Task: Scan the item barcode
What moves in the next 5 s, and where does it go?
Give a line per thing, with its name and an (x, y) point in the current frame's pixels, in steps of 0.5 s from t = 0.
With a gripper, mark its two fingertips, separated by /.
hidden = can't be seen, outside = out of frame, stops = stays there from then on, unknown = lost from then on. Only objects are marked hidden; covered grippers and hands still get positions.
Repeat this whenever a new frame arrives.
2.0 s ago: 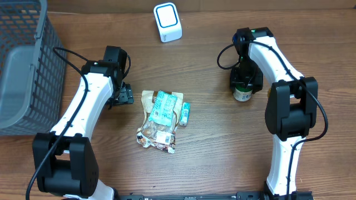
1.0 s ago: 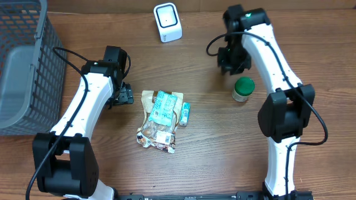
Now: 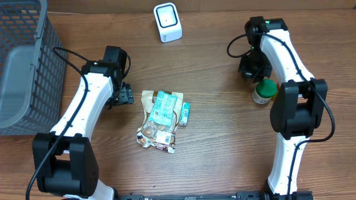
small teal tissue pack: (185, 114) (185, 114) (185, 114) (185, 114) (185, 114) (185, 114) (185, 114) (185, 114) (185, 114) (185, 114) (204, 112)
robot's right gripper: (249, 81)/(254, 82) (220, 85)/(227, 86) (195, 92)/(204, 92) (193, 87)/(205, 87) (194, 93)/(205, 93) (185, 100)/(196, 98) (178, 110)/(190, 108) (174, 115)/(199, 113) (180, 115)/(193, 115) (184, 116)/(187, 116) (205, 112)/(207, 112)

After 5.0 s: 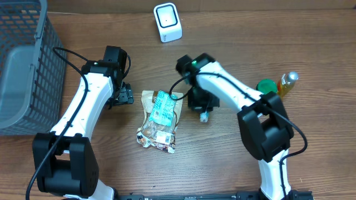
robot's right gripper: (205, 112)/(207, 112) (201, 108)/(224, 108) (203, 110)/(215, 110) (199, 110)/(207, 110) (191, 110)/(203, 111) (182, 108)/(199, 109) (196, 99)/(212, 101) (202, 105)/(211, 106) stops

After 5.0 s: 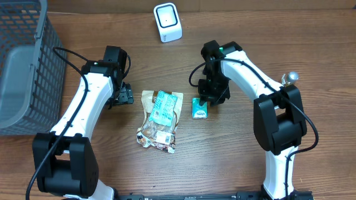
small teal tissue pack: (200, 108) (200, 108) (199, 108) (199, 108) (199, 108) (199, 108) (199, 106) (198, 99) (192, 100) (190, 95) (190, 94)
robot's right gripper: (202, 105)/(210, 106) (203, 108)/(211, 109) (201, 107)/(208, 108) (202, 107)/(207, 108) (202, 107)/(207, 108) (202, 107)/(206, 108) (202, 108)/(202, 108) (203, 101)/(203, 101) (196, 99)/(196, 99) (195, 95)/(195, 95) (195, 94)/(195, 94)

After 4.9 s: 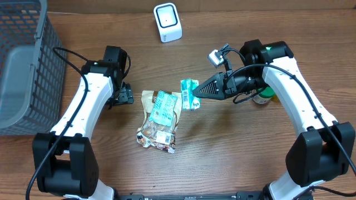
small teal tissue pack: (190, 94) (190, 94) (190, 94) (190, 94) (190, 93) (189, 95) (188, 97) (196, 87) (201, 38) (200, 1) (178, 3)
robot's right gripper: (195, 94)/(195, 94) (195, 94)/(195, 94) (195, 94)/(195, 94) (195, 94)/(195, 94) (194, 91)/(194, 91) (197, 94)/(197, 94) (192, 94)/(192, 94) (201, 86)/(201, 86) (210, 32)/(210, 32) outside (185, 10)/(185, 10)

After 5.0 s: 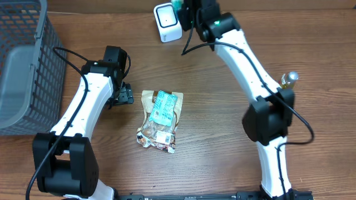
small teal tissue pack: (178, 3) hidden hidden hidden hidden hidden hidden hidden (220, 104) (224, 101) (228, 102)
robot's right gripper: (185, 10)/(185, 10) (180, 7)/(180, 7) (178, 1)/(178, 1) (175, 13)/(175, 13) (173, 15)/(173, 15) (173, 18)/(173, 18) (197, 26)/(197, 26) (225, 77)/(225, 77) (223, 102)/(224, 101) (228, 98)/(228, 98) (230, 96)/(235, 96)

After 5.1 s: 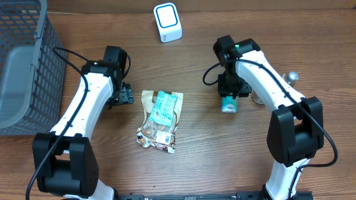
robot's right gripper: (227, 96)/(240, 96) (222, 93)/(224, 93) (182, 97)/(194, 98) (163, 110)/(177, 109) (157, 104)/(173, 102) (155, 102)/(179, 99) (157, 104)/(182, 102) (159, 107)/(183, 105) (158, 105)/(182, 103) (158, 105)/(182, 104) (164, 109)/(181, 109)

